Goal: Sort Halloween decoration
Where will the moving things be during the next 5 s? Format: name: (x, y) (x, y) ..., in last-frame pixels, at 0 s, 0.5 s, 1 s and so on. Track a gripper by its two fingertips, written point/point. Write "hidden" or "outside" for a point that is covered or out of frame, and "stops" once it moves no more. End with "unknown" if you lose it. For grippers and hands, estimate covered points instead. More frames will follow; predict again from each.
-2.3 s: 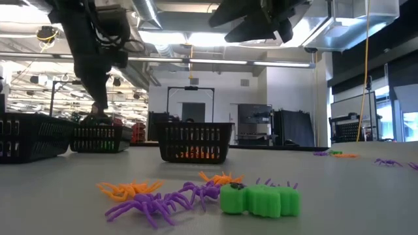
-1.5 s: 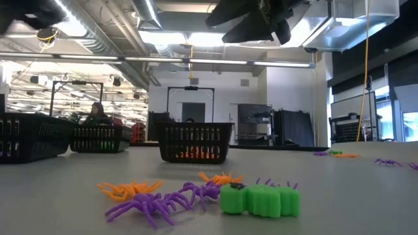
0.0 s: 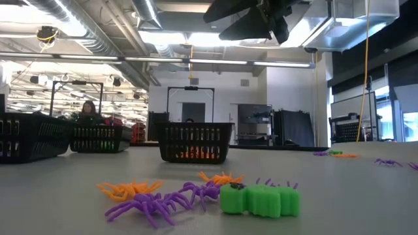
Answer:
robot's left gripper: outside outside outside (21, 67)/(13, 65) outside outside outside outside outside outside (40, 87)/(25, 85)

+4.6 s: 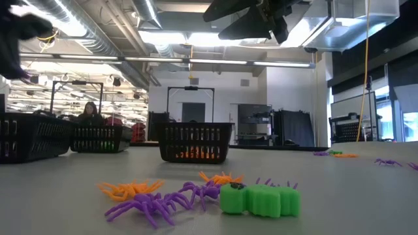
robot's left gripper: (16, 80)/(16, 80) (51, 74)/(36, 70) outside outside outside outside outside (137, 16)/(136, 14) (122, 0)/outside stops
robot's right gripper: (204, 21)/(219, 40) (205, 24)/(220, 42) (234, 36)/(247, 52) (312, 95)/(328, 91) (326, 139)/(341, 136) (337, 149)/(355, 147) (327, 147)/(345, 146) (326, 161)/(343, 158) (328, 165)/(345, 161) (329, 160)/(342, 160) (333, 159)/(339, 159)

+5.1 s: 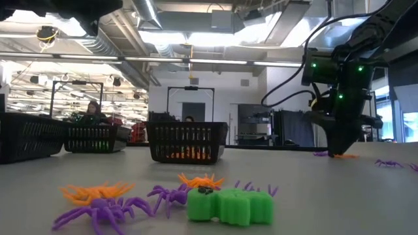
orange toy spider: (337, 156) (322, 155) (321, 155) (319, 155) (319, 155) (317, 154) (268, 108) (223, 91) (195, 154) stops
robot's right gripper: (333, 158)/(337, 158) (307, 135)/(308, 135) (312, 139)/(312, 139) (312, 157)/(317, 157) (312, 157)/(318, 157) (311, 154)/(312, 154) (264, 106)/(264, 106) (220, 50)/(221, 51) (215, 44)/(219, 62) (317, 105)/(325, 103) (344, 142)/(355, 139)

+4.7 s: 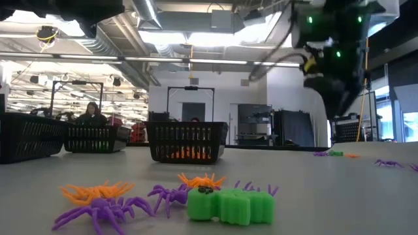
orange toy spider: (352, 156) (352, 156) hidden (349, 155) (349, 155) (348, 155) (329, 137) (285, 92) (241, 47) (210, 47) (197, 113)
robot's right gripper: (331, 123)/(341, 119) (345, 151)/(358, 148) (346, 160)/(357, 158) (337, 152)/(337, 152) (304, 123)/(304, 123) (341, 151)/(349, 150) (344, 161)/(351, 161) (323, 144)/(324, 144) (237, 57)/(237, 58) (210, 39)/(210, 41) (218, 38)/(224, 51)

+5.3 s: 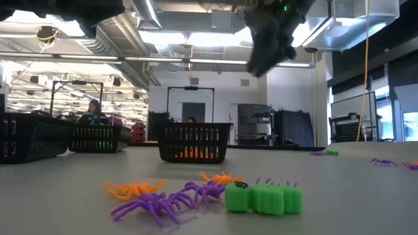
purple toy spider: (318, 154) (318, 154) (318, 154) (318, 154) (316, 154) (313, 154) (309, 153) (307, 153) (307, 153) (289, 135) (267, 112)
robot's right gripper: (250, 74)/(258, 79) (257, 90)/(266, 93) (285, 131)/(293, 135) (305, 134)/(313, 134) (318, 154)/(326, 154) (320, 157)/(323, 157) (314, 156)/(315, 156) (294, 141)/(294, 141) (301, 151)/(310, 151) (301, 157)/(305, 157) (293, 144)/(293, 144)

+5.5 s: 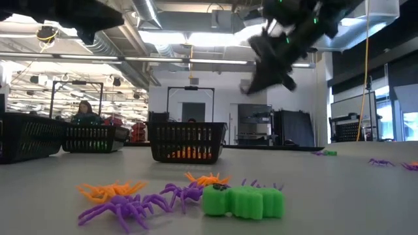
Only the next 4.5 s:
purple toy spider: (244, 89) (199, 48) (147, 44) (138, 43) (132, 40) (127, 33) (122, 25) (122, 28) (115, 36) (104, 43)
robot's left gripper: (123, 21)/(121, 17) (119, 30)/(115, 26) (129, 37)/(122, 35) (131, 35)/(120, 32) (132, 32)/(121, 28) (132, 33)/(122, 29) (127, 22)/(113, 17) (125, 25)/(122, 24) (122, 41)/(122, 41) (82, 46)/(82, 46)
robot's right gripper: (244, 92)/(244, 92) (201, 47)/(201, 47) (148, 46)/(148, 46) (142, 43)/(142, 43) (134, 47)/(134, 47) (131, 41)/(131, 41) (129, 35)/(129, 35) (129, 35)/(129, 35) (132, 22)/(134, 38) (157, 18)/(159, 36)

